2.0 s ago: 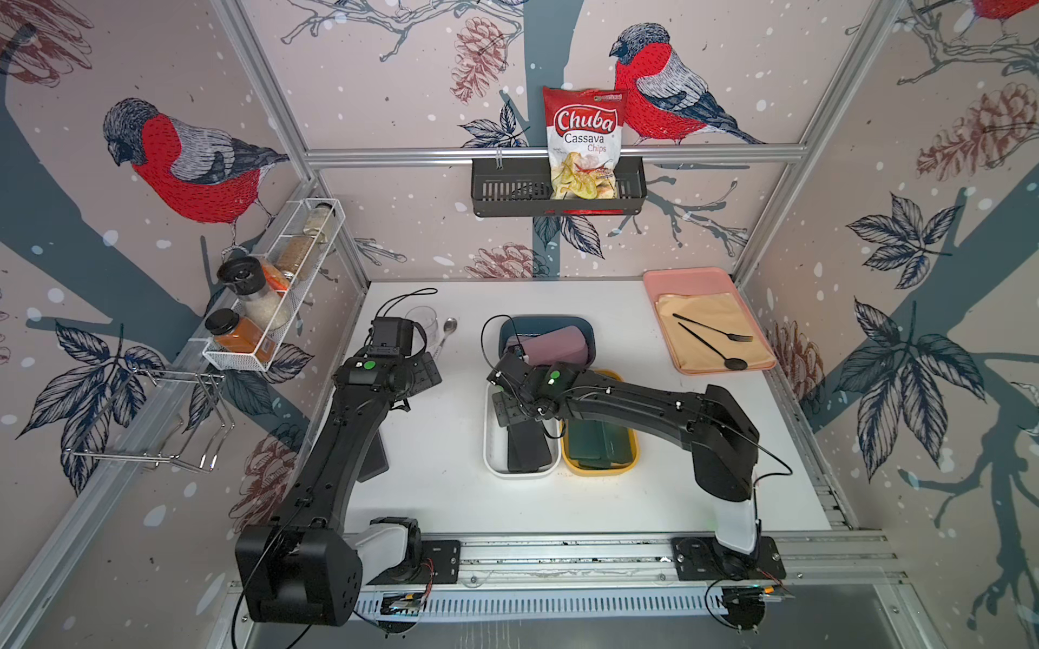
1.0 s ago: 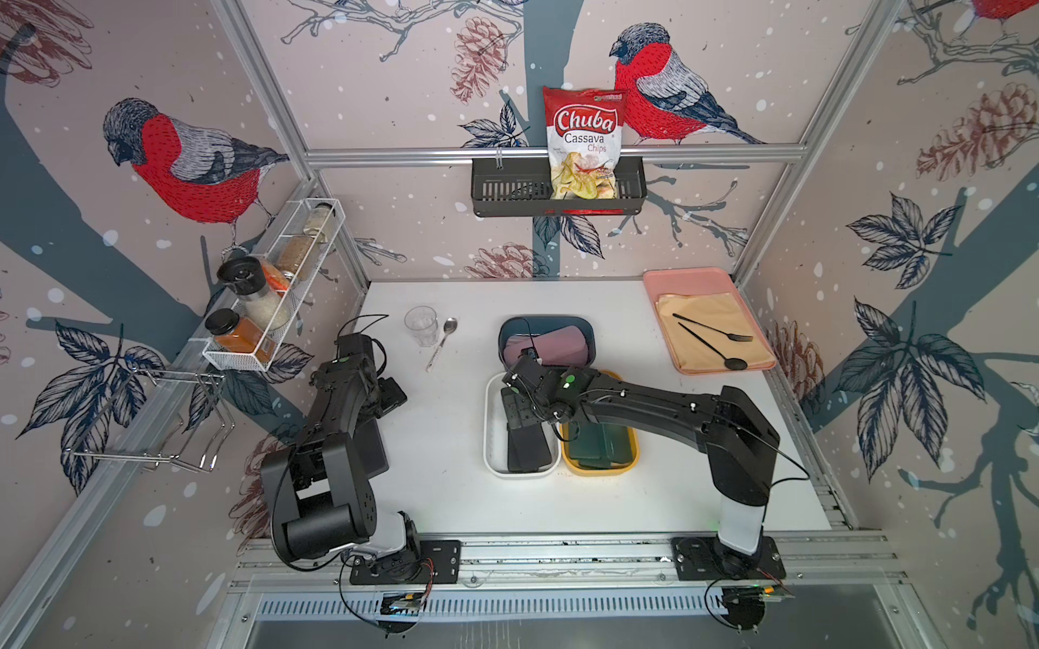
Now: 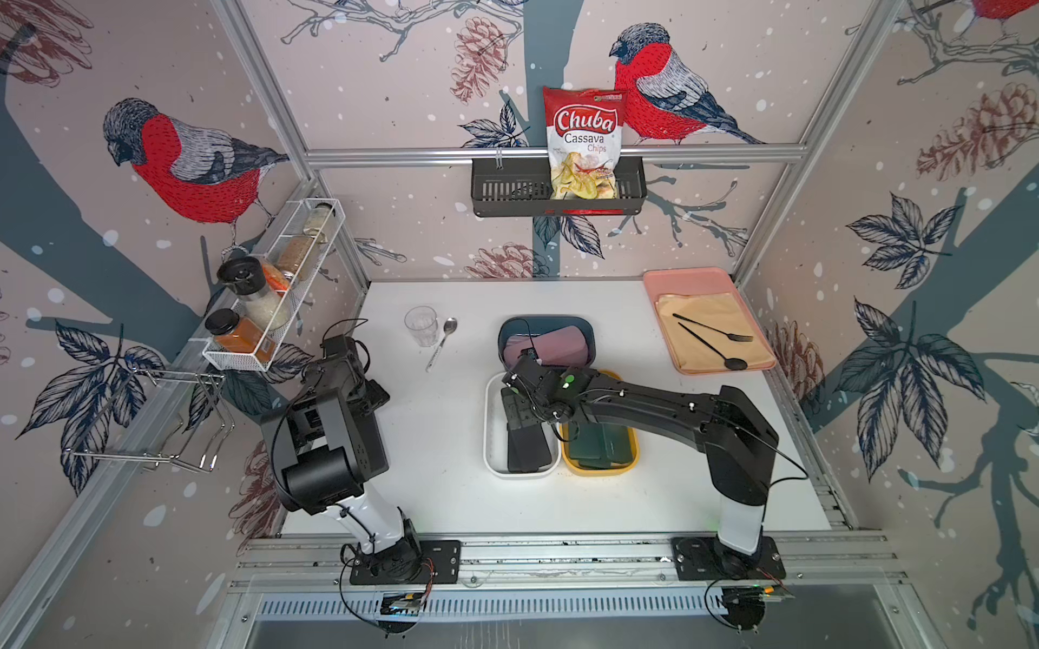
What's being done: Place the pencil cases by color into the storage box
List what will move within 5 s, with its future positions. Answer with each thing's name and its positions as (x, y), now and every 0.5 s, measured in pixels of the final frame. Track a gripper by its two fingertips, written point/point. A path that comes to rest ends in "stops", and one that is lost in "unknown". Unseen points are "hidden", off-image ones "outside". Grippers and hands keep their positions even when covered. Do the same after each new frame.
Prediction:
black pencil case: (369, 441) (369, 441) (375, 433) (379, 429) (384, 427) (384, 417) (394, 410) (416, 405) (445, 400) (478, 411) (498, 419)
robot's left gripper: (340, 430)/(374, 406) (344, 431)/(377, 408) (353, 425)/(382, 404) (361, 419)/(382, 404) (360, 416)/(384, 399) (357, 399)/(381, 381) (370, 393)/(394, 375) (397, 377)/(422, 361) (428, 371)/(454, 359) (468, 383)/(495, 374) (487, 391)/(514, 383)
robot's right gripper: (512, 410)/(549, 399) (511, 409)/(547, 398) (511, 406)/(548, 396) (512, 404)/(549, 394) (518, 401)/(555, 392) (527, 389)/(564, 383) (536, 379)/(573, 373) (550, 375)/(587, 370) (568, 359)/(605, 356) (589, 347)/(626, 346) (600, 355)/(637, 354)

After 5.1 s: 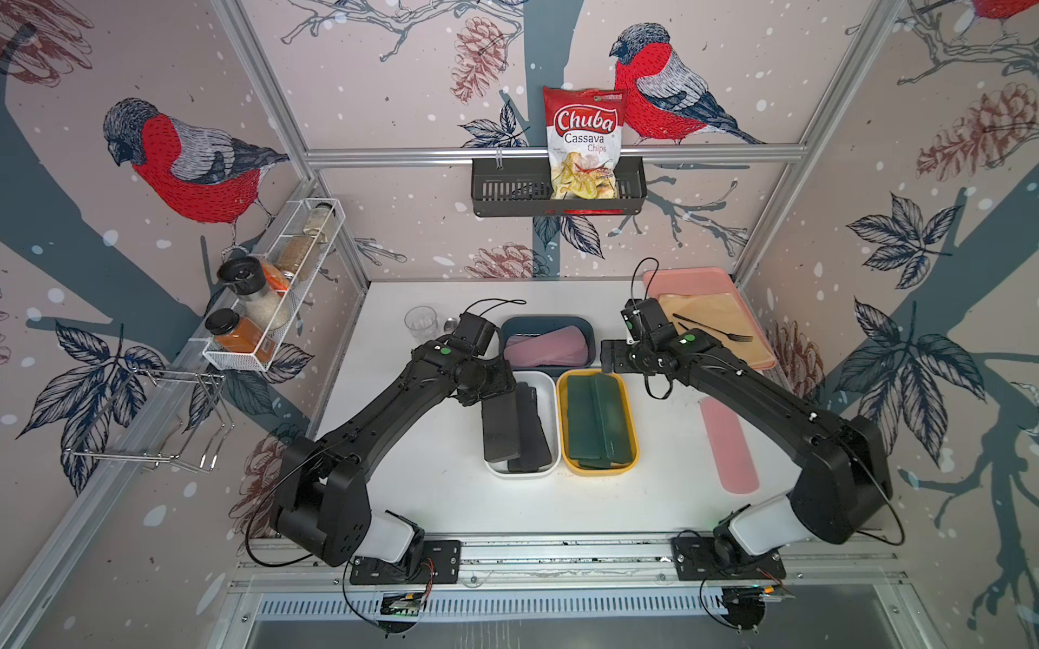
robot's left gripper: (488, 393)/(515, 384) (493, 398)/(520, 390) (493, 403)/(519, 396) (495, 405)/(522, 398) (503, 404)/(529, 397) (509, 400)/(535, 394) (497, 404)/(524, 399) (498, 404)/(525, 400) (495, 402)/(524, 398) (494, 397)/(525, 393) (495, 381)/(527, 377)
robot's right gripper: (603, 356)/(639, 355) (614, 358)/(650, 358) (615, 357)/(651, 358) (614, 358)/(651, 359) (615, 357)/(651, 358) (614, 355)/(650, 357) (613, 356)/(649, 357) (614, 355)/(649, 357) (614, 356)/(649, 357) (614, 355)/(650, 356) (628, 354)/(665, 357)

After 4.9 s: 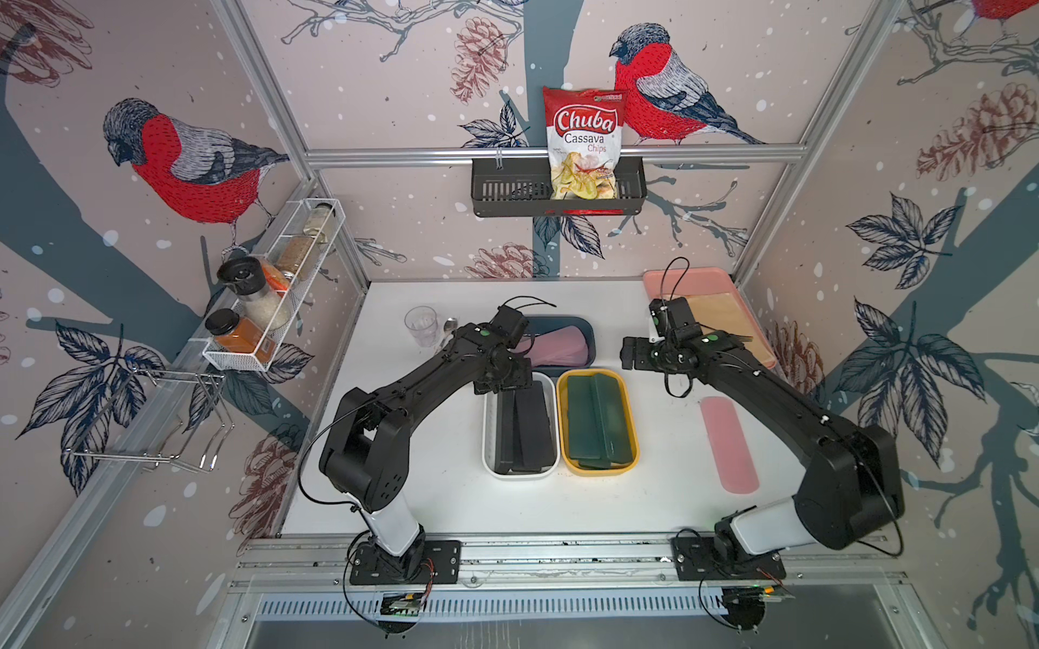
pink pencil case: (729, 443) (729, 443) (729, 443) (729, 443) (727, 440) (709, 433) (704, 431) (701, 429) (697, 428) (692, 422) (688, 404)
robot's left gripper: (494, 384)/(527, 380) (501, 358)/(534, 356) (513, 346)/(545, 345) (515, 343)/(546, 342) (514, 343)/(545, 341) (515, 345)/(545, 343) (516, 347)/(546, 344) (516, 348)/(546, 344) (515, 349)/(545, 345) (513, 345)/(544, 342) (506, 341)/(537, 336)
robot's right gripper: (623, 353)/(659, 355) (671, 367)/(710, 377) (699, 388)/(738, 405) (705, 404)/(743, 425) (706, 405)/(742, 426) (688, 405)/(724, 422) (681, 398)/(719, 414) (682, 406)/(720, 420) (684, 403)/(714, 414) (677, 397)/(707, 407) (673, 376)/(703, 383)

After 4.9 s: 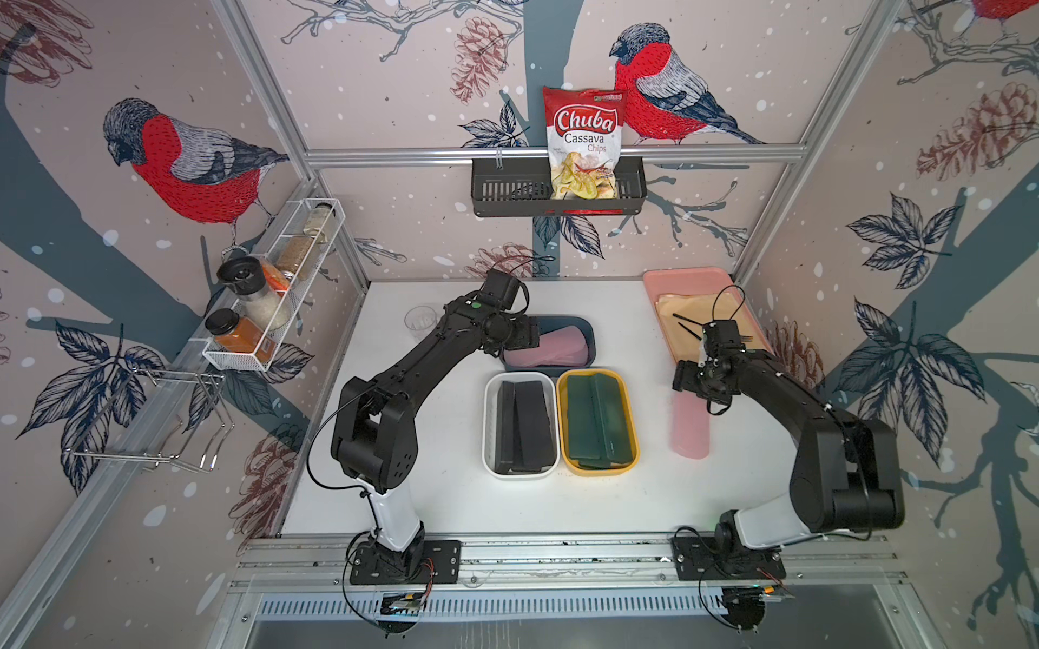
pink pencil case: (690, 410) (679, 376) (649, 350) (615, 331) (580, 324) (560, 328) (550, 335) (548, 339) stops
robot's left gripper: (508, 341)/(538, 337) (503, 340)/(533, 335) (496, 339)/(526, 333) (487, 339)/(517, 332) (474, 340)/(504, 330) (465, 341)/(496, 330) (458, 341)/(489, 330) (456, 340)/(487, 330) (456, 340)/(486, 329) (452, 335)/(484, 325) (405, 297)/(448, 288)
robot's right gripper: (675, 381)/(705, 389) (653, 353)/(681, 349) (619, 336)/(641, 322) (586, 327)/(601, 305) (554, 325)/(563, 300) (533, 333)/(539, 308) (527, 340)/(532, 316) (524, 345)/(531, 322) (524, 352)/(531, 326) (521, 349)/(530, 320) (546, 303)/(565, 274)

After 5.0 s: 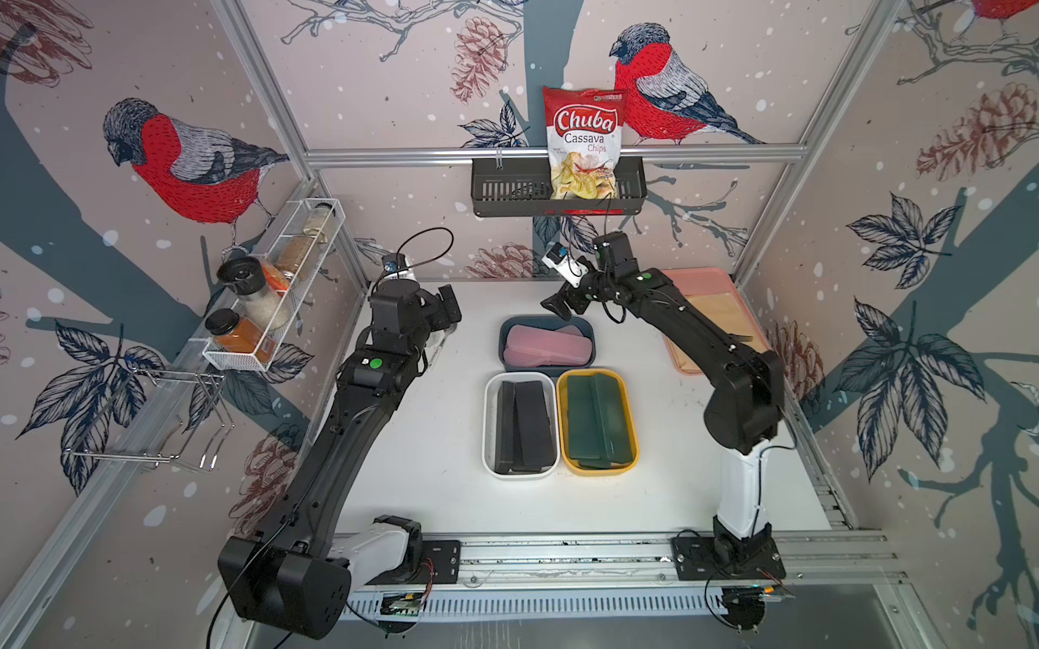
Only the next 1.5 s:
robot's left gripper: (405, 297)/(448, 288) (382, 358)/(418, 349) (386, 389)/(419, 379) (388, 366)/(428, 358)
robot's right gripper: (546, 303)/(565, 274) (651, 328)/(688, 320) (696, 373)/(735, 382) (689, 357)/(728, 363)

